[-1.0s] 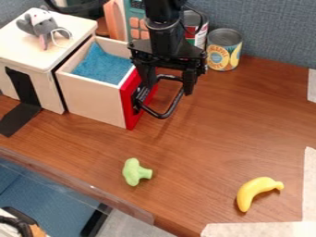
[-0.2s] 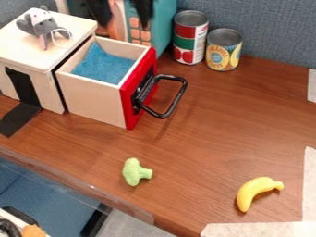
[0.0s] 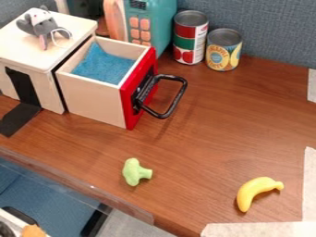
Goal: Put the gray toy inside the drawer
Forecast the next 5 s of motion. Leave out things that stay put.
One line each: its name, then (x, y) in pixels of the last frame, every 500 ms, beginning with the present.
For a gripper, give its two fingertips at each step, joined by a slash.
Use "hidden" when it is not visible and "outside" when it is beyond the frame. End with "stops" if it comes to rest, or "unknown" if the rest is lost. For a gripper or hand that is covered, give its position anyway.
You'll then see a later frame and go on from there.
gray plush mouse: (43, 26) (43, 26) (43, 26) (37, 25) (34, 23) (63, 21) (113, 19) (104, 38) (102, 64) (103, 67) (103, 70)
black robot gripper: outside outside (6, 12)/(41, 13) (11, 29)/(41, 29) (20, 40)/(39, 41) (56, 38)/(67, 39) (106, 34)/(116, 35) (98, 52)/(108, 54) (98, 76)/(109, 78) (91, 65)/(114, 68) (85, 55)/(118, 59)

